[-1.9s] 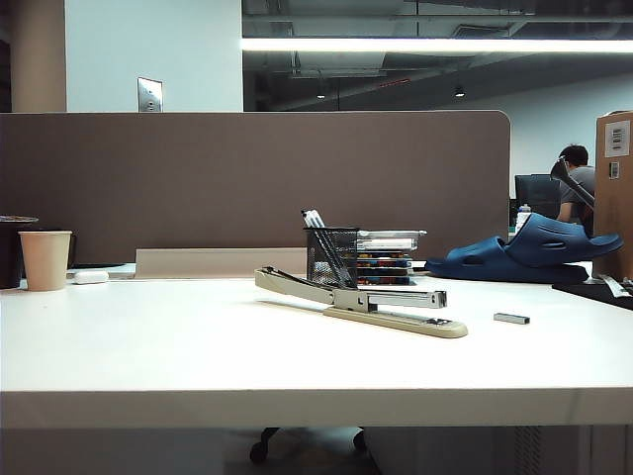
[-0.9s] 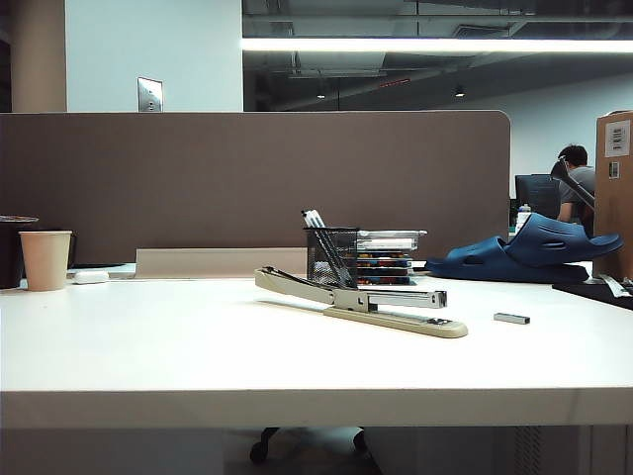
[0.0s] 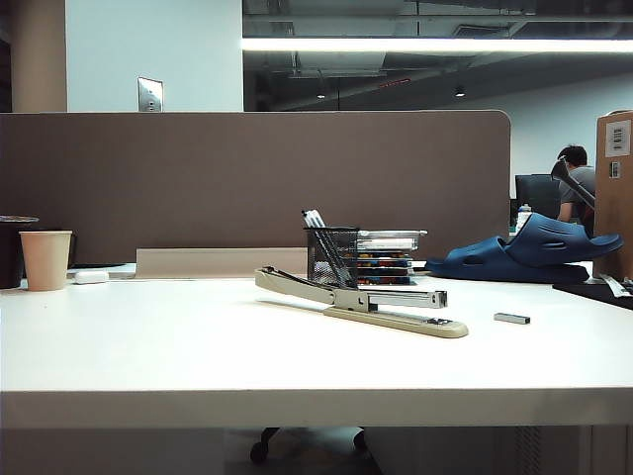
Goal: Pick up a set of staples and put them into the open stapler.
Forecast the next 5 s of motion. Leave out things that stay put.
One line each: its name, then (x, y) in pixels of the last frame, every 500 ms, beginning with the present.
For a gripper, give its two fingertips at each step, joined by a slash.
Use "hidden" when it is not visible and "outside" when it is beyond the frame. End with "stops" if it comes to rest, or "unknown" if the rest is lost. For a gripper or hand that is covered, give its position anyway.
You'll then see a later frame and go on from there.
silver strip of staples: (512, 318) (512, 318) (512, 318) (512, 318) (512, 318) (512, 318) (512, 318) (511, 318) (479, 303) (436, 281) (389, 263)
robot's right gripper: outside (630, 128)/(631, 129) (536, 184)/(559, 191) (498, 250)/(526, 257) (504, 302)/(530, 304) (511, 319)/(535, 318) (513, 320)/(525, 320) (514, 319)/(520, 319) (483, 306)/(489, 307) (438, 279)/(443, 280) (390, 262)/(395, 264)

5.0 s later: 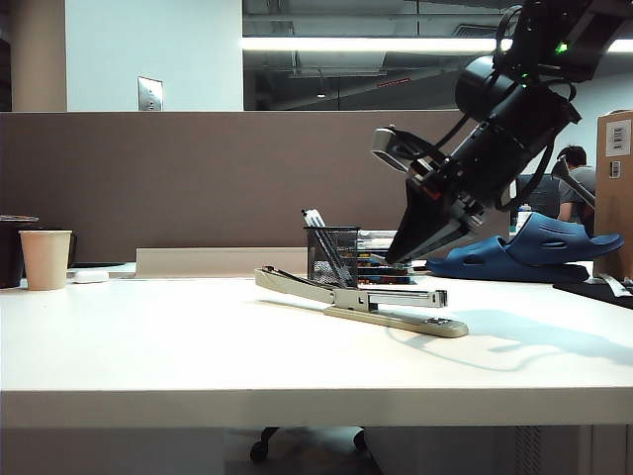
silver strip of staples: (387, 262) (400, 273) (402, 282) (404, 291) (400, 294) stops
robot's right gripper: (390, 263)/(395, 265) (401, 273)/(406, 274) (404, 287)/(410, 288) (408, 292)/(414, 293) (403, 292)/(416, 295) (401, 290)/(413, 293) (399, 281)/(408, 283) (397, 284)/(407, 286) (394, 293)/(404, 296) (389, 279)/(400, 282) (404, 181)/(411, 183)

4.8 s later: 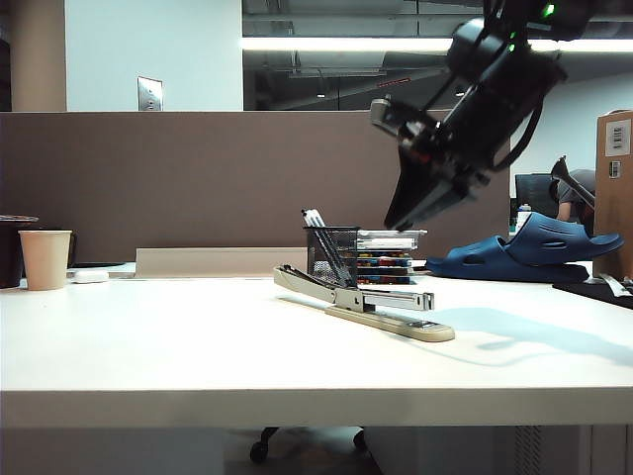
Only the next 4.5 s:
robot's right gripper: (385, 230)/(396, 233) (461, 119)/(463, 119) outside outside outside outside outside outside outside unknown

